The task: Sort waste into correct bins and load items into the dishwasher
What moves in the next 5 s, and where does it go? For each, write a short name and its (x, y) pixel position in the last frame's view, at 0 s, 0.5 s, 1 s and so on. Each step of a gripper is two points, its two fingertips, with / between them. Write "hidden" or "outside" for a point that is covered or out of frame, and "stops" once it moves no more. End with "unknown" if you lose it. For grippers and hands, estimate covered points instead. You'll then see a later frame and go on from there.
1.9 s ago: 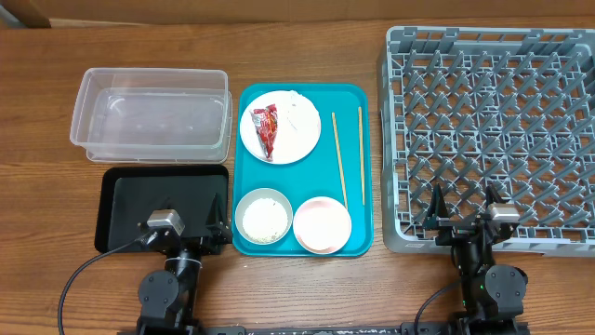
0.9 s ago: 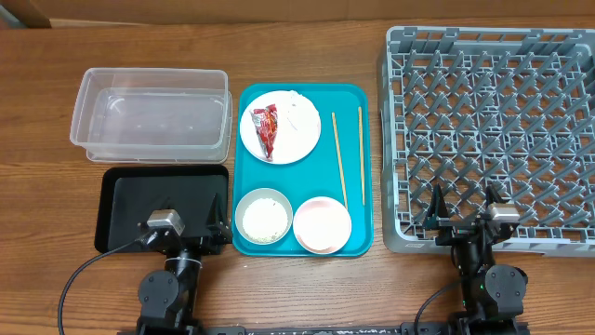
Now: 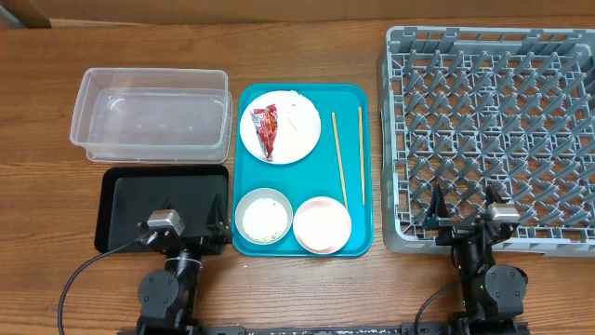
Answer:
white cup: (322, 223) (322, 223) (322, 223) (322, 223) (322, 223) (322, 223) (322, 223) (322, 223) (324, 172) (331, 174) (335, 176)
robot's left gripper: (173, 199)/(217, 195) (173, 199)/(217, 195) (173, 199)/(217, 195) (194, 193)/(234, 198) (187, 181)/(235, 190) (242, 163)/(279, 168) (288, 210)/(318, 218) (303, 219)/(303, 219) (302, 171)/(303, 171) (318, 170)/(318, 170) (318, 169)/(318, 169)
robot's right gripper: (438, 185)/(488, 187) (438, 185)/(488, 187) (438, 185)/(488, 187) (415, 193)/(463, 182) (425, 205)/(475, 189) (411, 191)/(457, 182) (423, 178)/(469, 185) (423, 180)/(469, 189) (412, 177)/(456, 178) (362, 198)/(384, 167) (339, 209)/(350, 177)

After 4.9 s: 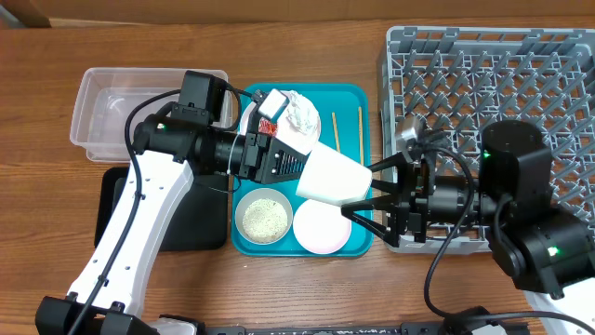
white cup: (334, 176) (338, 179) (345, 181) (411, 198) (427, 213) (418, 218) stops
pale pink bowl: (322, 225) (322, 225) (322, 225) (322, 225) (322, 225) (322, 225) (322, 225) (322, 225) (324, 225) (329, 224) (334, 223)
robot's left gripper: (318, 169)/(318, 169) (322, 172)/(322, 172) (325, 171)/(322, 173) (303, 164)/(318, 162) (288, 179)/(313, 172) (288, 199)/(326, 203) (298, 206)/(331, 218) (265, 218)/(289, 222) (275, 236)/(289, 241) (274, 237)/(295, 244) (278, 234)/(289, 238)
robot's right gripper: (341, 210)/(353, 177) (335, 201)/(346, 169) (345, 196)/(357, 175) (429, 200)/(458, 209) (421, 204)/(460, 221) (422, 173)/(461, 190) (427, 172)/(465, 186) stops

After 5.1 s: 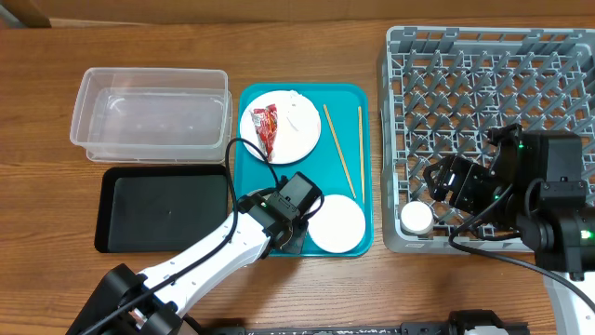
grey bowl: (270, 216) hidden (234, 206) (222, 195) (209, 185) (206, 183) (217, 198) (250, 206) (255, 210) (260, 214) (263, 216)
white rice: hidden hidden (231, 212) (212, 215) (194, 218) (192, 219) (193, 216) stops
robot's left gripper: (282, 234)/(286, 235) (286, 227)/(286, 227) (260, 200)/(261, 200) (211, 186)/(211, 186) (196, 174)/(196, 174) (195, 172)/(195, 172) (210, 185)/(210, 184) (269, 200)/(269, 200) (267, 210)/(286, 211) (271, 175)/(297, 176) (260, 134)/(291, 134)

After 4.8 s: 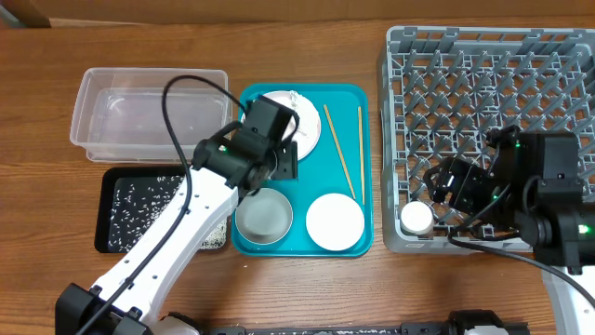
red wrapper: hidden hidden hidden hidden (190, 115) (190, 115) (190, 116) (194, 116) (196, 105) stops
crumpled white napkin: (299, 114) (299, 114) (299, 114) (299, 114) (299, 114) hidden hidden (187, 121) (186, 129) stops
robot's left gripper: (260, 158)/(291, 158) (259, 143)/(288, 144) (267, 151)/(267, 151) (211, 105)/(212, 105) (239, 79)/(268, 75) (291, 116)/(305, 118) (263, 107)/(263, 107) (168, 115)/(194, 106) (210, 121)/(238, 117) (270, 180)/(297, 183) (277, 215)/(295, 215)

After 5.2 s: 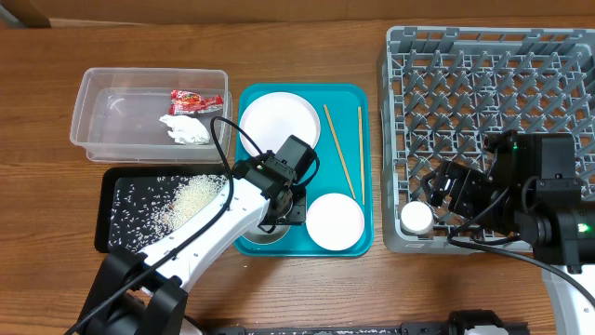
pale pink bowl: (335, 221) (335, 221) (335, 221) (335, 221) (335, 221) (335, 221) (335, 221) (335, 221) (335, 221) (342, 211) (355, 194)
robot's left gripper: (277, 215)/(295, 214) (272, 208)/(292, 210) (229, 179)/(286, 182) (223, 152)/(281, 152) (177, 161)/(233, 174) (189, 189)/(239, 204) (197, 194)/(244, 207) stops
robot's right gripper: (423, 182)/(469, 200) (423, 182)/(469, 200) (423, 182)/(469, 200) (423, 182)/(469, 200) (423, 182)/(469, 200) (423, 182)/(469, 200) (423, 182)/(469, 200) (423, 169)/(466, 189) (396, 184)/(437, 195) (343, 221)/(375, 219) (356, 224)/(363, 223)

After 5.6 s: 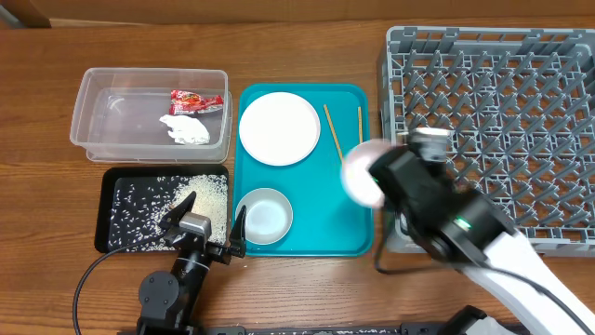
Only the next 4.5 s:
pale pink bowl: (371, 173) (483, 124) (536, 130) (528, 137) (508, 140) hidden hidden (455, 154) stops
grey bowl: (263, 216) (263, 216) (263, 216) (263, 216) (263, 216) (263, 216) (263, 216) (263, 216) (271, 219) (334, 162)
robot's right gripper: (420, 173)/(421, 173) (531, 144)/(531, 144) (564, 163)/(564, 163) (538, 150)/(541, 151) (516, 151)/(517, 151) (503, 171)/(512, 174) (450, 145)/(479, 150) (317, 177)/(343, 174) (296, 216)/(304, 214) (344, 180)/(344, 180)

